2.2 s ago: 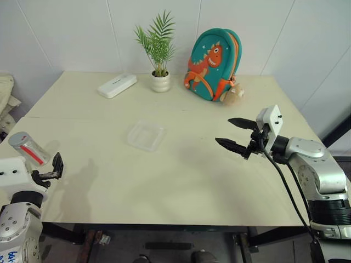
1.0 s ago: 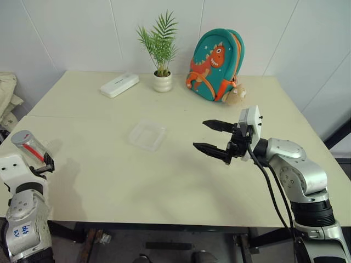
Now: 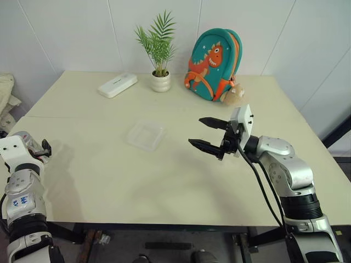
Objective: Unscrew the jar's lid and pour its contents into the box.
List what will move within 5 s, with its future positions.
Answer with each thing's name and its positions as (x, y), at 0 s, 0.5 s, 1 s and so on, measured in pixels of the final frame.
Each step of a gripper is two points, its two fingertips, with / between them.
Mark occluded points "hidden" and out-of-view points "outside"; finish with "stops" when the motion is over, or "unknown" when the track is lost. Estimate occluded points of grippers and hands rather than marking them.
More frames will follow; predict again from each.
silver jar with red stripe: (31, 150) (35, 148) (68, 136) (119, 133) (147, 143) (155, 149) (156, 147) (156, 148) (157, 153) (159, 159) (162, 162)
gray lid with red arrow: (20, 139) (24, 138) (61, 124) (115, 119) (145, 128) (153, 134) (154, 133) (154, 133) (156, 138) (159, 144) (160, 148)
left gripper: (12, 145)/(44, 139) (16, 143)/(42, 139) (53, 129)/(74, 128) (111, 121)/(127, 127) (142, 130)/(154, 140) (150, 136)/(161, 149) (151, 134)/(162, 147) (152, 134)/(163, 148) (156, 138)/(163, 155) (161, 143)/(164, 162) (162, 148)/(165, 167)
right gripper: (199, 119)/(188, 140) (199, 119)/(188, 139) (196, 108)/(183, 128) (180, 99)/(162, 117) (165, 107)/(144, 125) (157, 118)/(137, 138) (154, 122)/(138, 140) (152, 123)/(139, 138) (151, 129)/(142, 146) (147, 134)/(140, 156) (140, 134)/(132, 164)

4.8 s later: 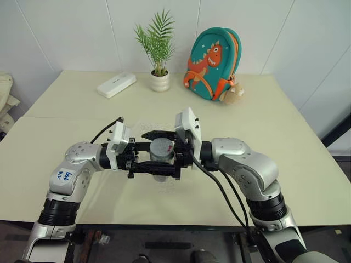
silver jar with red stripe: (161, 162) (162, 161) (158, 162) (156, 163) (154, 162) (150, 162) (147, 161) (145, 162) (151, 161) stops
gray lid with red arrow: (162, 148) (159, 148) (156, 149) (154, 150) (152, 149) (149, 148) (145, 147) (143, 148) (149, 146) stops
left gripper: (163, 147)/(165, 167) (162, 148)/(164, 167) (159, 149)/(161, 168) (156, 149)/(158, 168) (154, 149)/(156, 168) (151, 148)/(154, 167) (148, 148)/(151, 167) (146, 148)/(152, 165) (152, 147)/(157, 165) stops
right gripper: (141, 136)/(133, 166) (137, 130)/(129, 162) (130, 132)/(125, 167) (132, 129)/(124, 161) (137, 129)/(128, 160) (143, 129)/(135, 159) (149, 129)/(141, 159) (163, 125)/(155, 154) (145, 119)/(135, 149) (137, 122)/(126, 152) (142, 126)/(131, 154)

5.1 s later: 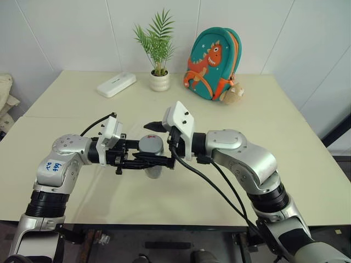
right gripper: (143, 127)/(132, 155) (156, 128)/(146, 157) (162, 129)/(153, 157) (150, 126)/(140, 155) (138, 124)/(127, 153) (143, 124)/(132, 152) (152, 125)/(141, 153) (161, 125)/(151, 153) (174, 123)/(163, 149) (179, 124)/(169, 149) (174, 128)/(165, 154)

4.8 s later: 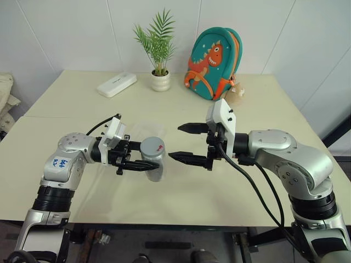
silver jar with red stripe: (154, 162) (154, 161) (155, 159) (155, 159) (155, 159) (155, 160) (154, 161) (128, 135) (116, 127) (111, 116) (132, 110)
gray lid with red arrow: (152, 147) (153, 146) (154, 145) (154, 145) (156, 141) (166, 128) (177, 114) (210, 149) (215, 164) (216, 166) (219, 167)
left gripper: (155, 147)/(160, 165) (156, 147)/(160, 165) (157, 146)/(161, 164) (157, 146)/(161, 164) (157, 146)/(161, 164) (157, 147)/(161, 165) (157, 148)/(160, 167) (127, 126)/(135, 139) (114, 119)/(124, 128) (106, 106)/(118, 117) (131, 102)/(139, 113)
right gripper: (177, 128)/(168, 154) (168, 127)/(160, 155) (155, 124)/(144, 152) (151, 127)/(141, 152) (151, 129)/(144, 148) (163, 115)/(155, 134) (174, 102)/(165, 119) (211, 140)/(200, 149) (217, 154)/(202, 165) (218, 142)/(208, 160) (219, 135)/(208, 156)

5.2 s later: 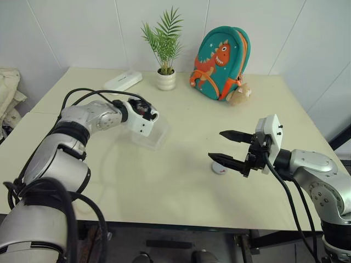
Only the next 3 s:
silver jar with red stripe: (143, 108) (155, 101) (140, 98) (121, 107) (110, 127) (111, 131) (110, 132)
left gripper: (144, 102)/(150, 112) (159, 101)/(163, 107) (142, 97)/(145, 104) (119, 103)/(126, 110) (102, 121)/(117, 125) (100, 128)/(118, 136) (87, 144)/(105, 155)
right gripper: (219, 133)/(208, 154) (226, 135)/(216, 159) (222, 131)/(213, 155) (218, 130)/(211, 154) (213, 134)/(209, 157) (214, 134)/(210, 157) (217, 135)/(214, 157)

